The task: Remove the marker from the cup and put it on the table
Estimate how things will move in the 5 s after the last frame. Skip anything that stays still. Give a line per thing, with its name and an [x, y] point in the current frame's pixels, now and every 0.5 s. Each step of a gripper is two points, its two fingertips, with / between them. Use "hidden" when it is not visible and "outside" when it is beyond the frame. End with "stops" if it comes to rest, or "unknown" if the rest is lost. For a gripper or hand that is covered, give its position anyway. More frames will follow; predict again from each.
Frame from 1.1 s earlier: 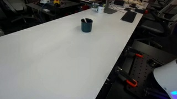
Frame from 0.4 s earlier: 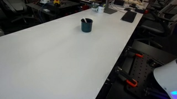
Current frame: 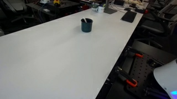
gripper: outside outside/[98, 1] outside/[98, 1] outside/[90, 2] [87, 2]/[80, 4] [84, 7]/[77, 8] [86, 10]/[79, 10] [89, 13]/[82, 13] [89, 14]/[82, 15] [88, 15]/[82, 17] [87, 18]/[83, 19]

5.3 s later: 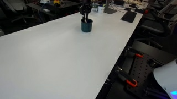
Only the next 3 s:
white marker with orange cap: [87, 24] [87, 23] [87, 19] [85, 13] [81, 12] [78, 18] [78, 25]
gripper: [87, 18]/[84, 19] [86, 19]/[85, 19] [85, 14]/[84, 15] [85, 4]/[83, 4] [78, 4]/[76, 4] [75, 14]/[73, 14] [74, 21]/[73, 21]

